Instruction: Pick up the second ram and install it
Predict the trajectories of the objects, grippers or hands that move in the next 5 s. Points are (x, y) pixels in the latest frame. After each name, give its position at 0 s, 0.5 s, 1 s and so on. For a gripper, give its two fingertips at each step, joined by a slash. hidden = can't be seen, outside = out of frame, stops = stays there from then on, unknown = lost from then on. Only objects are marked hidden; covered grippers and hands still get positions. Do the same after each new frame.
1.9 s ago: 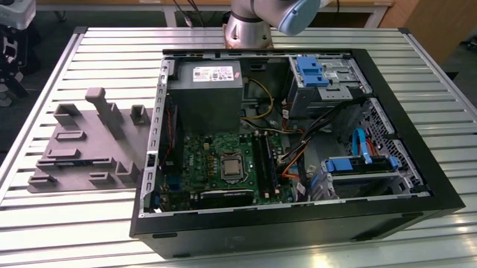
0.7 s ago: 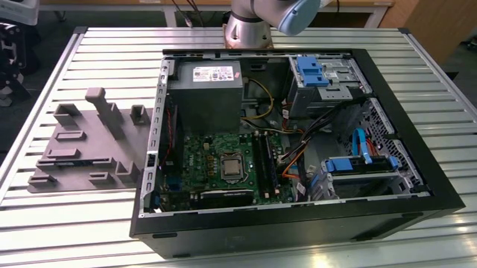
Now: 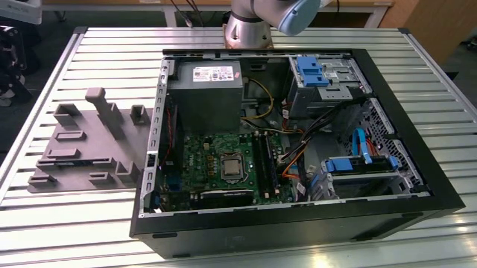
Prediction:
gripper: (26, 102)/(26, 103) (30, 100)/(24, 109) (34, 100)/(25, 115) (38, 103)/(28, 118) (40, 107)/(32, 122) (41, 111)/(33, 125) (42, 113)/(34, 128) (43, 114)/(35, 129) stops

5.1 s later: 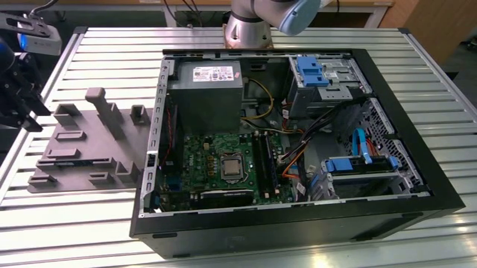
gripper: (45, 117)/(38, 132) (47, 119)/(39, 134) (48, 122)/(40, 136) (50, 125)/(42, 140) (52, 129)/(45, 144) (54, 132)/(47, 146) (56, 133)/(49, 148) (57, 136)/(51, 150) stops

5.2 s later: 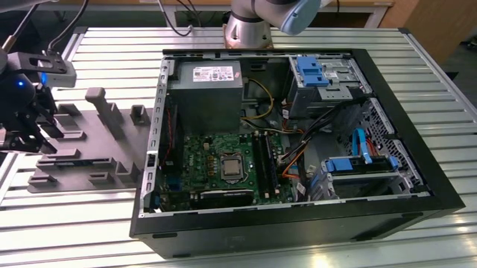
gripper: (59, 139)/(52, 154) (59, 140)/(53, 154) (61, 142)/(54, 156) (63, 144)/(57, 158) (64, 146)/(58, 160) (66, 148)/(59, 162) (67, 150)/(61, 164) (68, 151)/(62, 165) (69, 153)/(63, 167) stops

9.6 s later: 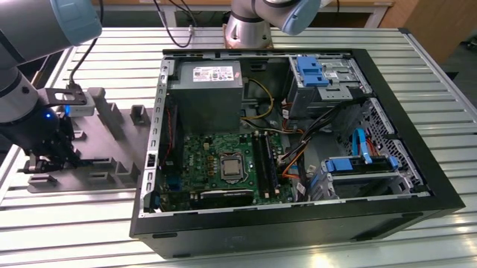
gripper: (76, 161)/(72, 170) (75, 162)/(73, 169) (75, 164)/(74, 167) (74, 165)/(74, 166) (74, 165)/(74, 166) (75, 165)/(74, 166) (74, 164)/(73, 166) (72, 162)/(71, 164) (70, 160)/(69, 162) stops

